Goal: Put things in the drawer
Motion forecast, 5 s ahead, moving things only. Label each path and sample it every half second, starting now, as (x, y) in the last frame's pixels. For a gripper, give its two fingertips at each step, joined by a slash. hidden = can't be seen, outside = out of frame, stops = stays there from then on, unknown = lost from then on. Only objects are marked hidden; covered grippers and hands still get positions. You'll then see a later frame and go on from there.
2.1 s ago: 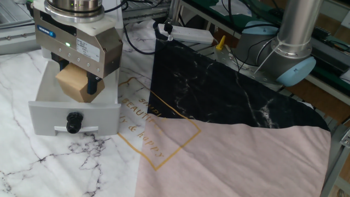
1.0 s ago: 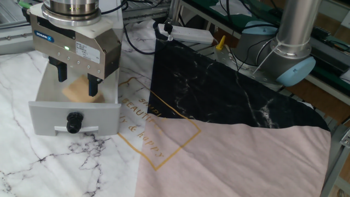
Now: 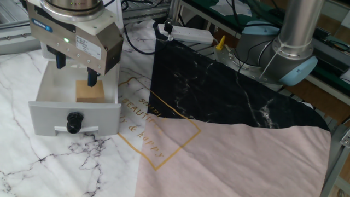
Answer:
two-finger robot gripper: (61, 68)/(92, 85) (67, 82)/(99, 103) (74, 96)/(106, 120) (77, 110)/(110, 137) (68, 123)/(104, 153) (59, 136)/(98, 168) (55, 143)/(96, 177) (63, 140)/(103, 172) (67, 140)/(107, 170) (72, 135)/(111, 164) (73, 131)/(111, 160)

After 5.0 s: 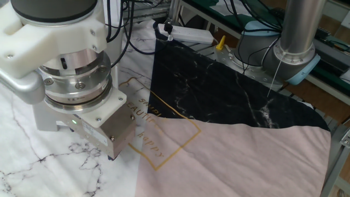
white drawer with black knob: (78, 95) (78, 91) (79, 89) (79, 87) (79, 84) (79, 82) (80, 77) (81, 73) (81, 71) stops
two-finger robot gripper: (73, 131)/(111, 160) (73, 127)/(110, 155) (72, 123)/(109, 150) (72, 120)/(108, 146) (72, 116)/(107, 142) (71, 113)/(106, 138) (71, 106)/(105, 130) (72, 100)/(104, 123) (72, 97)/(104, 120) (72, 95)/(103, 118) (71, 94)/(103, 116)

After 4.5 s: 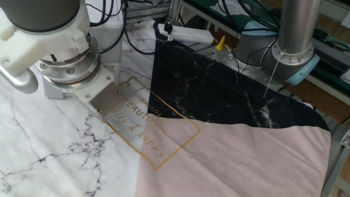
two-finger robot gripper: (72, 95)/(103, 118) (71, 94)/(103, 116) (72, 93)/(103, 115) (74, 93)/(105, 115) (74, 92)/(105, 115) (74, 91)/(104, 113) (73, 90)/(104, 112) (73, 88)/(104, 110) (72, 88)/(103, 110) (69, 89)/(99, 112) (68, 86)/(98, 109)

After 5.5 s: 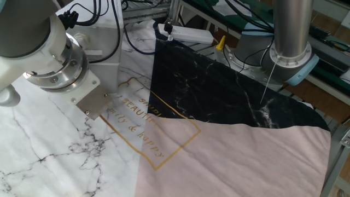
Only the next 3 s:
two-finger robot gripper: (66, 84)/(96, 107) (67, 84)/(96, 107) (71, 91)/(101, 114) (83, 102)/(114, 126) (100, 108)/(125, 131) (97, 112)/(115, 128) (85, 109)/(94, 118)

